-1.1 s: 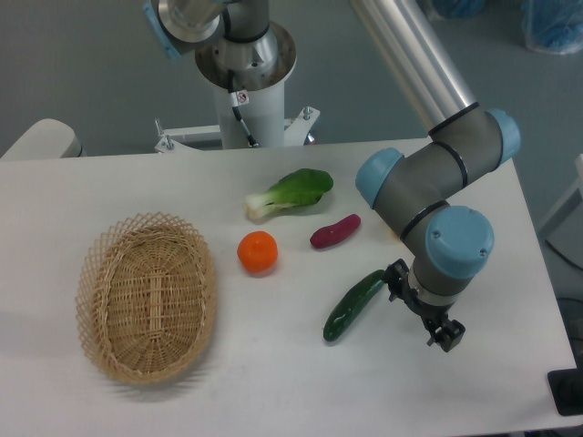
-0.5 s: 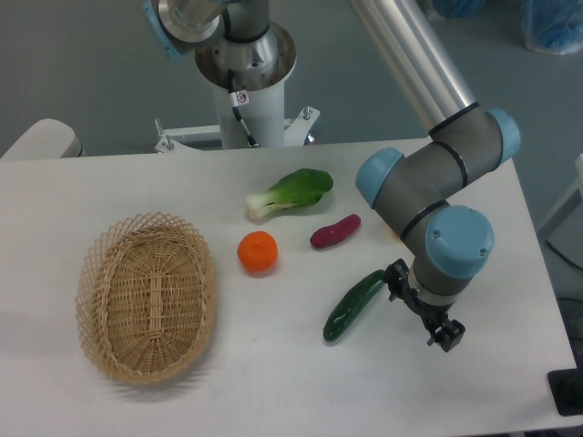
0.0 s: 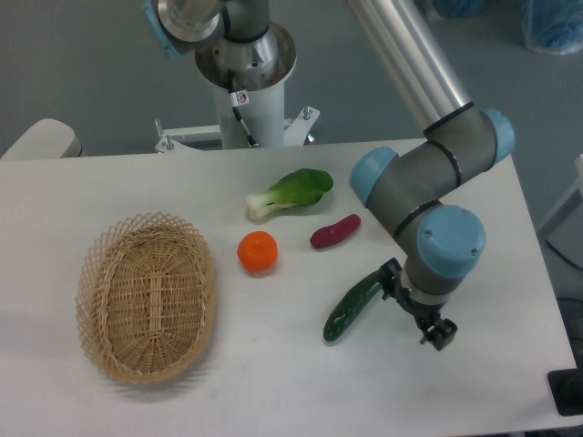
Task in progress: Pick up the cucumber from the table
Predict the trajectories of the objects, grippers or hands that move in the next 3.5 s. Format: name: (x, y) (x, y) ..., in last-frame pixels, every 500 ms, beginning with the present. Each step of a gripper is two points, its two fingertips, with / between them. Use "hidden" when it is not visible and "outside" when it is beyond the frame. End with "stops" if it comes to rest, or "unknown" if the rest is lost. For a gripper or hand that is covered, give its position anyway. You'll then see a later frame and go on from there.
dark green cucumber: (353, 305) (353, 305) (353, 305) (359, 304) (370, 303) (392, 307) (408, 313) (420, 320)
gripper: (429, 337)/(393, 298) (382, 326)/(349, 288) (362, 326)/(330, 290) (348, 331)/(328, 310) (360, 326)/(348, 314) (382, 322)/(368, 310) (413, 339)/(399, 326) (420, 347)/(406, 333)

